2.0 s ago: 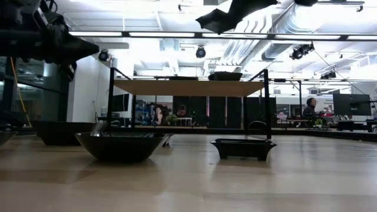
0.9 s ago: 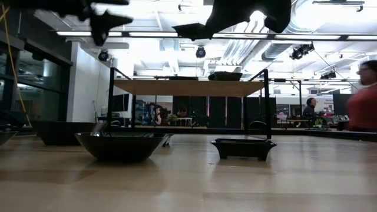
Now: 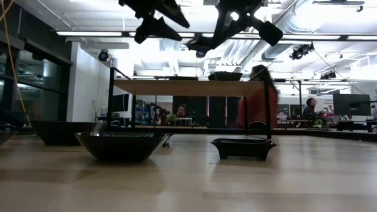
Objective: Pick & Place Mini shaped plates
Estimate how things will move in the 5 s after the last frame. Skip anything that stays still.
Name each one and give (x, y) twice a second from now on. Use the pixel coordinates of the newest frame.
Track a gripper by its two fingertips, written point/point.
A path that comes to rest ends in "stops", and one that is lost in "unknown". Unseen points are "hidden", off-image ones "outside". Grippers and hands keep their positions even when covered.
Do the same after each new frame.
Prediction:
small shallow black plate: (200, 44) (200, 43) (199, 43) (199, 43) (198, 41) (197, 39) (174, 47) (163, 58) (156, 70) (151, 77) (150, 79)
robot's left gripper: (182, 37)/(189, 24) (184, 49)/(192, 38) (187, 46)/(191, 40) (189, 43)/(189, 43) (189, 42)/(189, 42) (188, 42)/(188, 42) (165, 45)/(165, 45) (151, 60)/(151, 60) (146, 70)/(146, 70) (146, 75)/(146, 75) (144, 78)/(144, 78)
robot's right gripper: (212, 48)/(212, 48) (211, 47)/(211, 47) (211, 47)/(211, 47) (211, 47)/(211, 47) (210, 46)/(209, 45) (218, 35)/(206, 23) (236, 21)/(235, 15) (240, 20)/(242, 22) stops

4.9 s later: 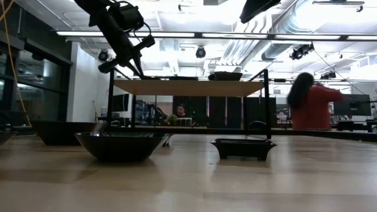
robot's left gripper: (144, 77)/(144, 77) (140, 80)/(141, 79) (143, 74)/(146, 71) (142, 48)/(146, 46) (119, 41)/(123, 39) (94, 62)/(98, 60) (70, 93)/(74, 92) (63, 110)/(67, 111) (65, 109)/(69, 110) (62, 90)/(67, 90) (60, 92)/(76, 92)
robot's right gripper: (241, 20)/(242, 23) (241, 20)/(243, 23) (242, 20)/(243, 23) (244, 22)/(245, 25) (251, 10)/(251, 16) outside/(277, 2) (280, 1)/(286, 4) (280, 6)/(286, 9) (281, 11)/(286, 13) stops

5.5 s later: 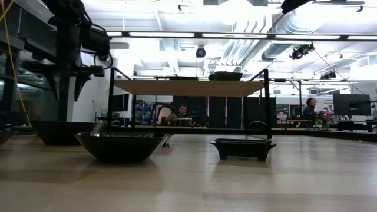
robot's left gripper: (61, 100)/(77, 100) (53, 103)/(71, 104) (52, 103)/(70, 104) (57, 105)/(72, 104) (54, 104)/(62, 104) (51, 107)/(59, 110) (51, 114)/(58, 121) (40, 123)/(46, 130) (45, 125)/(50, 132) (46, 128)/(47, 129) (40, 124)/(41, 124)
robot's right gripper: (282, 10)/(283, 13) (282, 9)/(282, 13) (284, 8)/(282, 12) (290, 7)/(288, 11) (290, 6)/(289, 11) (290, 5)/(289, 11) (290, 5)/(289, 11) (288, 3)/(288, 10) stops

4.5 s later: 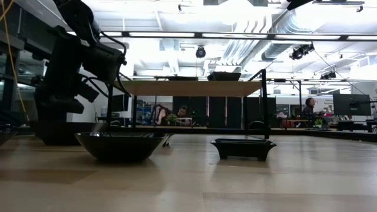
small deep black dish: hidden hidden hidden (98, 72) (138, 49) (178, 25) (197, 17) (197, 22) (198, 25) stops
robot's left gripper: (46, 128)/(48, 130) (39, 125)/(39, 125) (54, 99)/(54, 99) (93, 69)/(93, 69) (136, 38)/(136, 38) (183, 15)/(183, 15) (183, 28)/(183, 28) stops
robot's right gripper: (287, 2)/(287, 10) (287, 2)/(287, 10) (287, 2)/(287, 10) (287, 2)/(287, 10) (288, 1)/(287, 9) outside/(281, 5) (245, 0)/(251, 8) (220, 4)/(227, 9) (211, 13)/(218, 20) (206, 19)/(212, 25) (208, 22)/(210, 25)

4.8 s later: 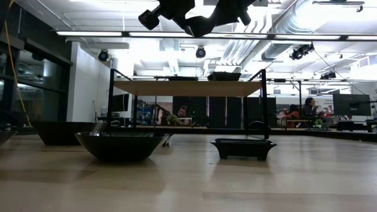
small deep black dish: (199, 26) (199, 26) (199, 26) (201, 27) (202, 27) (201, 25) (202, 26) (204, 33) (213, 42) (222, 50) (225, 55)
robot's left gripper: (183, 28)/(183, 28) (183, 28)/(183, 28) (185, 29)/(185, 29) (187, 30)/(186, 30) (195, 23)/(190, 29) (199, 23)/(194, 29) (201, 18)/(193, 30) (183, 16)/(175, 28) (149, 10)/(148, 19) (126, 4)/(131, 12) (103, 16)/(110, 21)
robot's right gripper: (207, 22)/(211, 25) (208, 23)/(210, 24) (209, 23)/(209, 23) (208, 22)/(208, 22) (208, 22)/(208, 22) (208, 22)/(208, 22) (209, 24)/(209, 24) (213, 31)/(213, 31) (221, 37)/(221, 37) (235, 52)/(235, 52) (237, 54)/(237, 54)

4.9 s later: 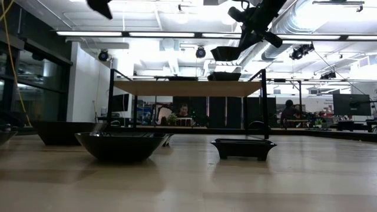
small deep black dish: (225, 54) (223, 61) (222, 67) (223, 69) (223, 70) (222, 72) (221, 73) (220, 75) stops
robot's left gripper: (106, 10)/(113, 17) (121, 16)/(123, 8) (127, 26)/(128, 15) (127, 27)/(128, 16) (127, 28)/(129, 17) (127, 28)/(129, 17) (127, 28)/(129, 17) (127, 29)/(129, 18) (126, 30)/(128, 19) (126, 31)/(128, 20) (125, 29)/(127, 13)
robot's right gripper: (237, 53)/(237, 53) (234, 62)/(234, 62) (234, 66)/(234, 66) (235, 67)/(235, 67) (234, 67)/(235, 67) (234, 66)/(234, 66) (231, 71)/(233, 72) (231, 63)/(237, 66) (246, 45)/(252, 49) (261, 27)/(263, 33) (331, 6)/(323, 19)

